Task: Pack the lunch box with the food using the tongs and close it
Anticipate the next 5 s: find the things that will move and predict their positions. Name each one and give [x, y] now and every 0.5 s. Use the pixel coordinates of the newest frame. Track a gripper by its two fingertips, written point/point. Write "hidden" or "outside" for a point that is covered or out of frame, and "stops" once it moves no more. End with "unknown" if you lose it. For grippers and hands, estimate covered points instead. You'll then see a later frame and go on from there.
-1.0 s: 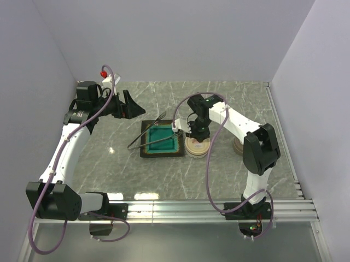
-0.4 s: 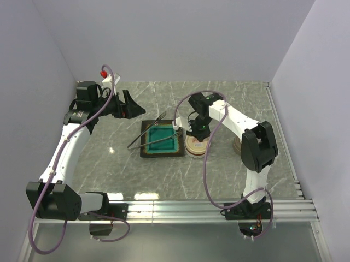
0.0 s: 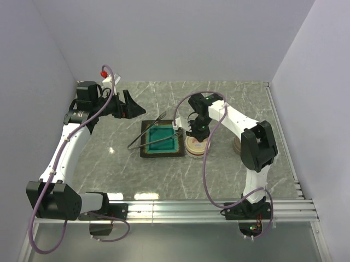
cream round lid with pink label: [197, 144] [197, 145] [198, 146] [207, 145] [214, 144] [217, 144] [218, 143] stops
cream round lunch box: [197, 148] [197, 148] [198, 149] [207, 148] [214, 148] [217, 147] [218, 146] stops
robot's left gripper: [133, 109]/[145, 111] [134, 110]/[145, 110] [132, 109]/[145, 109] [132, 109]/[144, 109] [132, 110]/[145, 110] [132, 110]/[145, 110] [132, 110]/[145, 110] [132, 110]/[144, 111] [128, 109]/[141, 110] [117, 117]/[133, 120] [115, 132]/[132, 135]
robot's right gripper: [200, 141]/[200, 141] [200, 142]/[200, 142] [199, 145]/[199, 144] [210, 145]/[210, 145] [219, 145]/[219, 145] [220, 144]/[221, 144] [221, 144]/[227, 141] [222, 146]/[230, 142] [220, 135]/[232, 128] [214, 131]/[229, 126] [214, 140]/[229, 135]

